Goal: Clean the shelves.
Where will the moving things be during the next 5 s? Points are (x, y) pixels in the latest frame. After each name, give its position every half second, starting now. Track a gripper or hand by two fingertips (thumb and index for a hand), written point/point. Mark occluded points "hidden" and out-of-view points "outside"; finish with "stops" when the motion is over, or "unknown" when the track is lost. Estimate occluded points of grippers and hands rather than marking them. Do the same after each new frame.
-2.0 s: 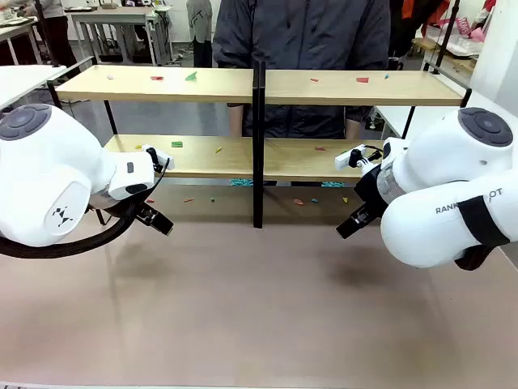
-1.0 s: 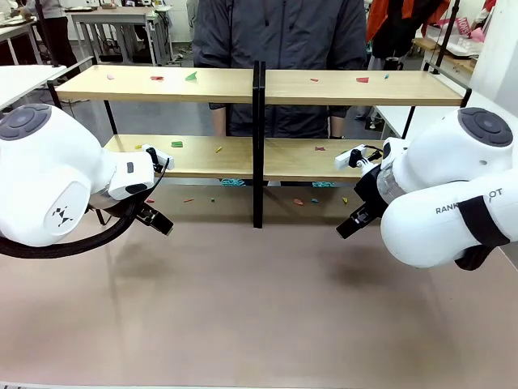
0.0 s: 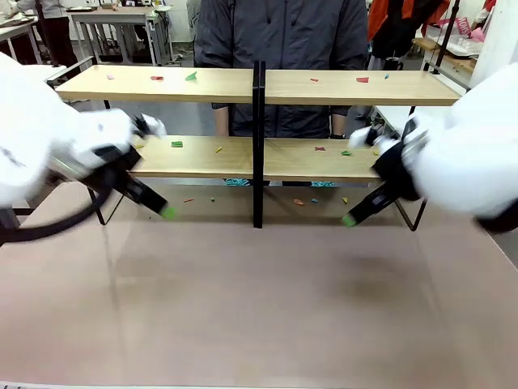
turquoise microfiber duster: (322, 186) (322, 186) (320, 186) (307, 168) (271, 88) (271, 10) (309, 5) (325, 3) (375, 5) (369, 19) (365, 19)
hand on the right: (330, 166)/(334, 177) (330, 166)/(334, 177) (328, 163)/(332, 174) (315, 146)/(319, 157) (302, 84)/(299, 99) (302, 23)/(291, 36) (318, 4)/(307, 8) (327, 0)/(321, 3) (330, 3)/(323, 10) stops
robot's left gripper: (169, 217)/(144, 200) (1, 99)/outside outside outside (16, 90)/outside stops
robot's right gripper: (370, 206)/(344, 222) (504, 121)/(474, 130) (516, 99)/(485, 107) (502, 105)/(470, 114) (502, 107)/(471, 115) outside/(488, 100) outside/(494, 95) outside/(494, 94) outside/(494, 94) outside/(490, 92) (466, 32)/outside

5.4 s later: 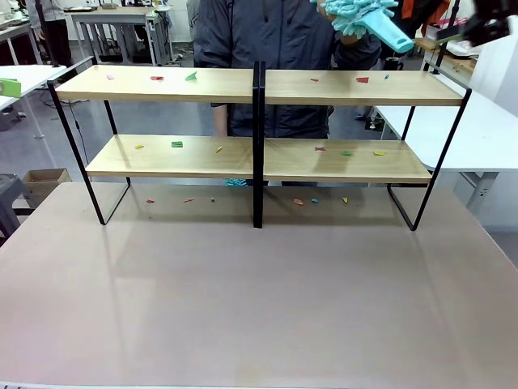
turquoise microfiber duster: (362, 18) (360, 18) (359, 17) (358, 14) (357, 11) (397, 8) (494, 53) (497, 88) (500, 122) (492, 156) (468, 189)
turquoise microfiber duster: (235, 183) (235, 183) (236, 183) (238, 183) (240, 183) (254, 183) (253, 183) (254, 183) (256, 182) (261, 177) (272, 164)
hand on the left: (227, 165)/(223, 174) (227, 165)/(223, 174) (229, 165)/(225, 174) (231, 165)/(227, 174) (233, 165)/(229, 174) (253, 166)/(248, 176) (244, 174)/(237, 184) (246, 174)/(240, 184) (249, 174)/(243, 184) (254, 169)/(248, 178) (263, 155)/(257, 164)
hand on the right: (325, 2)/(319, 8) (325, 2)/(318, 8) (328, 4)/(321, 8) (334, 7)/(327, 7) (340, 10)/(332, 6) (330, 125)/(325, 136) (348, 174)/(345, 186) (343, 174)/(339, 185) (338, 174)/(332, 185) (332, 169)/(326, 180) (324, 157)/(318, 167)
robot's right gripper: (430, 39)/outside (379, 45)/outside (376, 36)/(371, 12) (368, 30)/(363, 10) (364, 27)/(363, 20) (417, 23)/(416, 16) outside outside outside stops

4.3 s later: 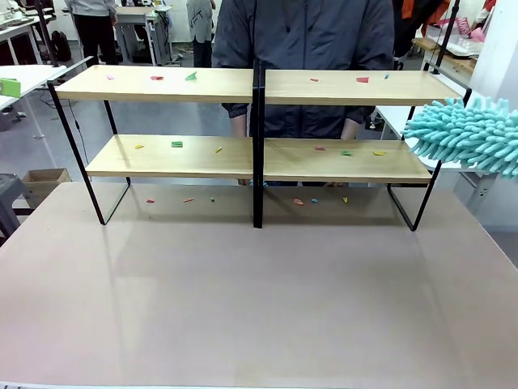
turquoise microfiber duster: (502, 143) (478, 176) (453, 209) (429, 241) (371, 223) (312, 204) (254, 185) (259, 176) (259, 173) (257, 173) (245, 160)
turquoise microfiber duster: (257, 182) (268, 169) (278, 157) (288, 144) (270, 112) (252, 80) (234, 49) (192, 49) (158, 47) (128, 45) (102, 44)
red paper scrap: (157, 78) (157, 78) (157, 78) (157, 78) (157, 78) (157, 78) (157, 78) (150, 78) (123, 77) (83, 76) hidden
hand on the left: (250, 174)/(244, 184) (259, 160)/(253, 169) (268, 147)/(262, 155) (277, 133)/(271, 140) (264, 96)/(254, 102) (250, 60)/(238, 65) (237, 23)/(221, 27) (204, 22)/(197, 19) (182, 25)/(175, 18) (168, 32)/(154, 21) (145, 31)/(128, 20)
hand on the right: (335, 173)/(329, 185) (327, 162)/(321, 172) (319, 150)/(313, 160) (311, 138)/(306, 148) outside outside outside outside outside outside outside
robot's right gripper: outside outside outside outside (477, 276)/(477, 279) (331, 221)/(326, 224) (294, 202)/(288, 204) (274, 191)/(268, 192) (273, 202)/(267, 203) (273, 205)/(266, 205) (258, 191)/(251, 191)

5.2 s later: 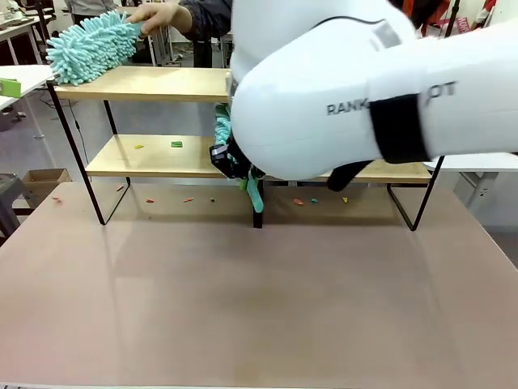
turquoise microfiber duster: (238, 154) (226, 157) (210, 152) (187, 154) (163, 155) (152, 164) (156, 182) (184, 189) (253, 190) (281, 196) (357, 188)
turquoise microfiber duster: (101, 44) (105, 45) hidden hidden hidden hidden hidden hidden hidden hidden (286, 76)
yellow paper scrap: (139, 147) (139, 147) (139, 147) (129, 150) (118, 153) (104, 173) (136, 227) stops
green rectangular paper scrap: (176, 144) (176, 144) (176, 144) (154, 150) (131, 155) (112, 175) (121, 233) stops
hand on the left: (143, 31)/(127, 20) (149, 33)/(134, 23) outside outside outside outside outside outside outside outside (260, 47)/(251, 53)
robot's right gripper: (247, 184)/(241, 184) (228, 191)/(222, 191) (215, 183)/(210, 183) (193, 178)/(188, 178) (181, 180)/(176, 181) (184, 185)/(180, 186) (212, 188)/(210, 191) (233, 199)/(231, 201) (315, 222)/(312, 223) (336, 240)/(332, 240) (391, 221)/(389, 220)

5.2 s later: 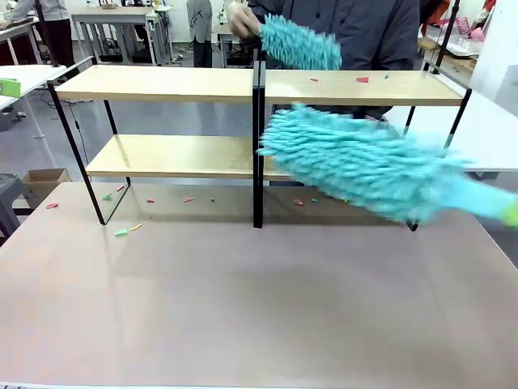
turquoise microfiber duster: (417, 177) (503, 65) (512, 18) (511, 19) (511, 19) (507, 48) (489, 184) (454, 252) (383, 196) (343, 157) (344, 162)
turquoise microfiber duster: (290, 41) (272, 29) (280, 52) (316, 53) (353, 54) (378, 54) (394, 55) (420, 55) (416, 50) (392, 44) (290, 140)
red paper scrap: (363, 79) (363, 79) (363, 79) (370, 79) (378, 79) (408, 79) (417, 79) hidden hidden hidden hidden
blue paper scrap: (387, 76) (387, 76) (387, 76) (387, 76) (387, 76) hidden hidden hidden (421, 190) stops
hand on the left: (259, 29)/(249, 36) (263, 16)/(256, 31) (296, 26)/(303, 42) (317, 29)/(318, 45) (338, 32)/(333, 47) (361, 36)/(356, 50) (374, 35)/(369, 50) (394, 36)/(390, 51) (382, 38)/(377, 53) (356, 57)/(345, 70) (281, 126)/(275, 137)
hand on the right: outside (358, 162)/(360, 173) (358, 162)/(360, 173) (362, 163)/(364, 174) (366, 164)/(368, 174) (367, 164)/(369, 174) (368, 164)/(370, 174) (369, 164)/(372, 174) (370, 164)/(372, 174) (366, 164)/(368, 174) (354, 166)/(356, 175)
robot's right gripper: (500, 222)/(500, 219) outside outside outside outside outside outside outside (408, 220)/(404, 219) (362, 181)/(358, 179) (356, 190)/(351, 188)

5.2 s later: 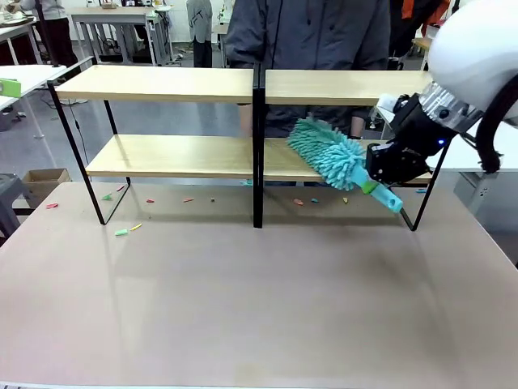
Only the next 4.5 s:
turquoise microfiber duster: (344, 165) (406, 171) (441, 184) (458, 200) (475, 216) hidden hidden hidden hidden hidden
turquoise microfiber duster: (249, 178) hidden hidden hidden (274, 150) (298, 160) (337, 177) (321, 174) (304, 171) (291, 169)
orange paper scrap: (299, 202) (299, 202) (299, 202) (299, 202) (299, 202) hidden hidden hidden hidden (332, 204)
teal paper scrap: (314, 200) (314, 200) (314, 200) (314, 200) (314, 200) hidden hidden hidden hidden (409, 204)
yellow paper scrap: (346, 200) (346, 200) (346, 200) (346, 200) (346, 200) (363, 205) (393, 214) (396, 215) (399, 215) (401, 216)
hand on the left: (252, 154)/(247, 164) (247, 170)/(241, 179) (250, 163)/(244, 171) (259, 141)/(254, 148) (268, 119)/(263, 125) (295, 121)/(291, 128) (336, 139)/(330, 148) (306, 138)/(300, 147) (277, 137)/(271, 146) (253, 136)/(247, 146)
hand on the right: (349, 166)/(351, 176) (344, 174)/(347, 183) (341, 172)/(344, 182) (341, 165)/(343, 175) (340, 157)/(342, 169) (345, 153)/(347, 165) (353, 152)/(355, 164) (349, 156)/(352, 167) (346, 159)/(348, 171) (343, 162)/(346, 173)
robot's right gripper: (371, 193)/(366, 192) (437, 205)/(431, 204) (420, 208)/(414, 207) (418, 217)/(413, 216) outside outside outside outside outside outside

